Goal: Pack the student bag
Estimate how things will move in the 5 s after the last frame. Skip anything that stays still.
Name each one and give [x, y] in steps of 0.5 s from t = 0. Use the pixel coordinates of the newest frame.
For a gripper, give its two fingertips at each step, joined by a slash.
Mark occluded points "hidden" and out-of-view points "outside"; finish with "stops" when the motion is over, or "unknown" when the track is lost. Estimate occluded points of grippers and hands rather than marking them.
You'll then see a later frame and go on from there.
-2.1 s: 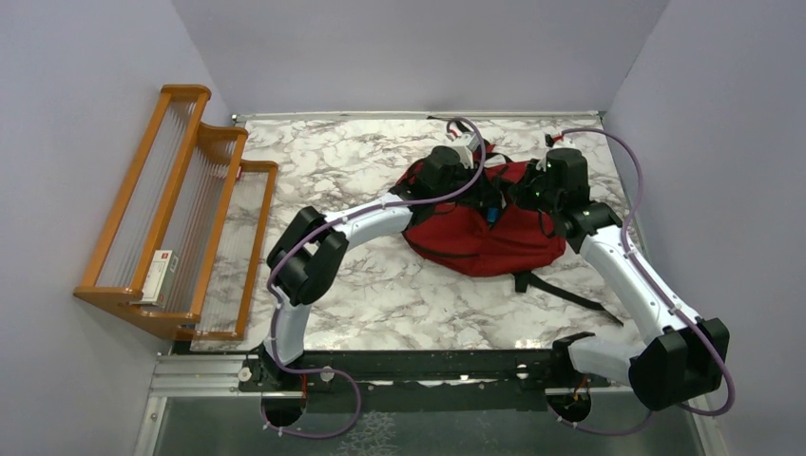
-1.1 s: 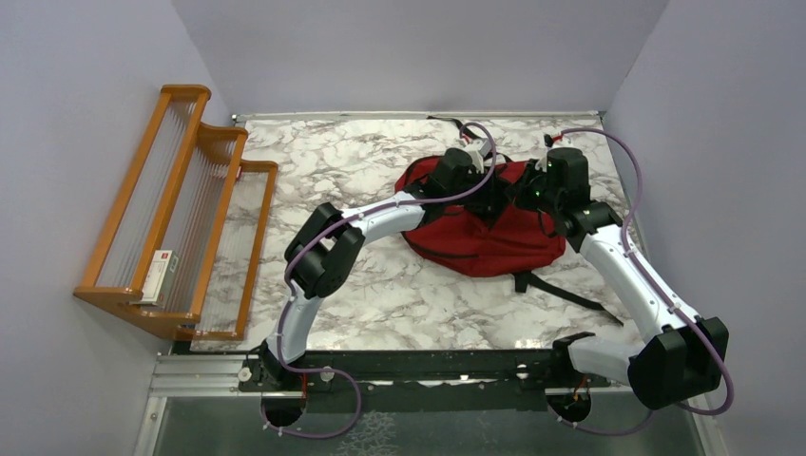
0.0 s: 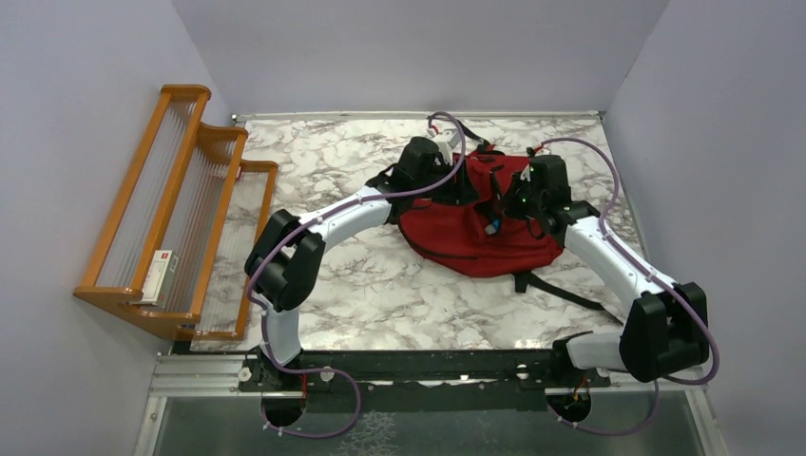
robot's left gripper: [466, 194]/[479, 196] [463, 202]/[476, 204] [455, 222]/[468, 224] [448, 240]/[461, 242] [444, 247]/[457, 249] stops
robot's right gripper: [500, 204]/[500, 204] [495, 206]/[495, 206] [484, 190]/[484, 190] [487, 178]/[493, 178] [496, 155]/[505, 155] [490, 156]/[500, 160] [494, 160]/[504, 170] [482, 164]/[491, 175] [485, 161]/[494, 170] [486, 153]/[495, 162] [481, 157]/[490, 166]

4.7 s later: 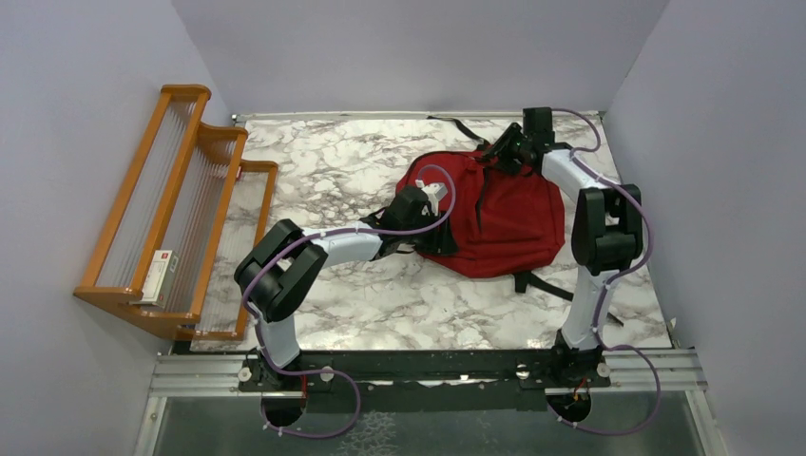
robot's left gripper: [446, 248]/[458, 250] [446, 248]/[458, 250] [446, 248]/[458, 250] [446, 249]/[458, 251] [450, 212]/[464, 214] [459, 176]/[484, 177] [426, 207]/[449, 205] [419, 198]/[442, 196] [443, 176]/[465, 175] [465, 183]/[487, 183] [472, 191]/[479, 192]
robot's right gripper: [484, 155]/[493, 164] [478, 157]/[485, 164] [480, 164]/[481, 164] [483, 154]/[483, 154] [492, 157]/[495, 158] [497, 173]/[501, 175] [487, 208]/[491, 210] [490, 207]/[497, 210] [494, 159]/[502, 164] stops

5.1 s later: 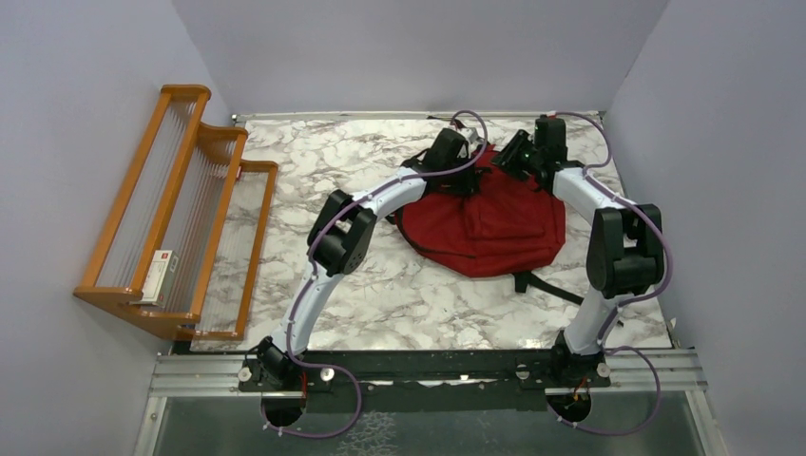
red backpack: [482, 214] [483, 218] [487, 224] [486, 224] [486, 224] [486, 224] [487, 225] [490, 230] [487, 233] stops
robot's left gripper: [476, 191]/[477, 191] [476, 199]/[476, 199] [476, 210]/[476, 210] [476, 210]/[476, 210] [477, 210]/[477, 210] [477, 210]/[477, 210] [477, 210]/[477, 210] [471, 216]/[483, 221] [442, 222]/[457, 225] [422, 185]/[437, 196] [444, 187]/[452, 204]
robot's right gripper: [492, 161]/[500, 167] [487, 171]/[494, 177] [487, 179]/[494, 183] [479, 172]/[486, 176] [473, 180]/[482, 185] [474, 185]/[475, 185] [476, 176]/[476, 176] [476, 183]/[476, 183] [474, 172]/[474, 172] [465, 178]/[465, 178] [462, 176]/[462, 176]

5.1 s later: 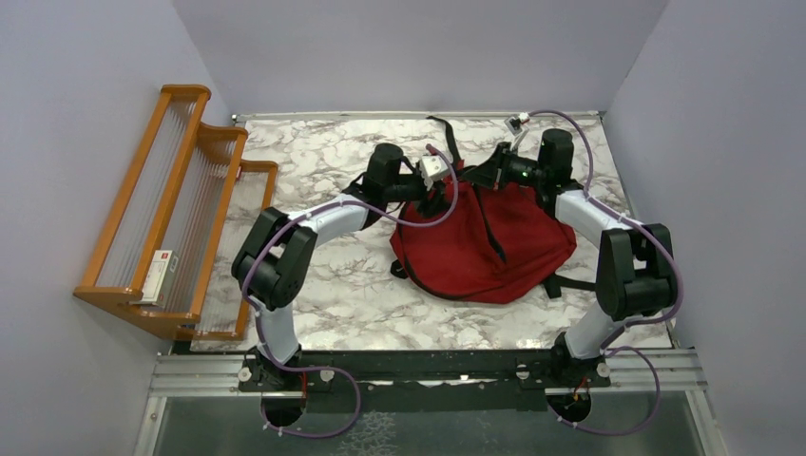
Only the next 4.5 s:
red backpack: [482, 236] [482, 236] [482, 236] [482, 234] [477, 229] [466, 222] [459, 218] stops
robot's left gripper: [447, 187]/[454, 205] [465, 187]/[468, 201] [465, 192]/[465, 192] [460, 189]/[460, 189] [447, 183]/[447, 183] [430, 176]/[430, 176] [428, 181]/[428, 182] [402, 146]/[419, 154] [330, 156]/[365, 153] [303, 194]/[339, 186]
robot's right gripper: [462, 176]/[462, 176] [462, 178]/[462, 178] [463, 182]/[463, 182] [464, 193]/[464, 193] [465, 206]/[465, 206] [468, 225]/[468, 225] [473, 239]/[473, 239] [492, 218]/[507, 218] [525, 200]/[559, 204] [531, 200]/[567, 203]

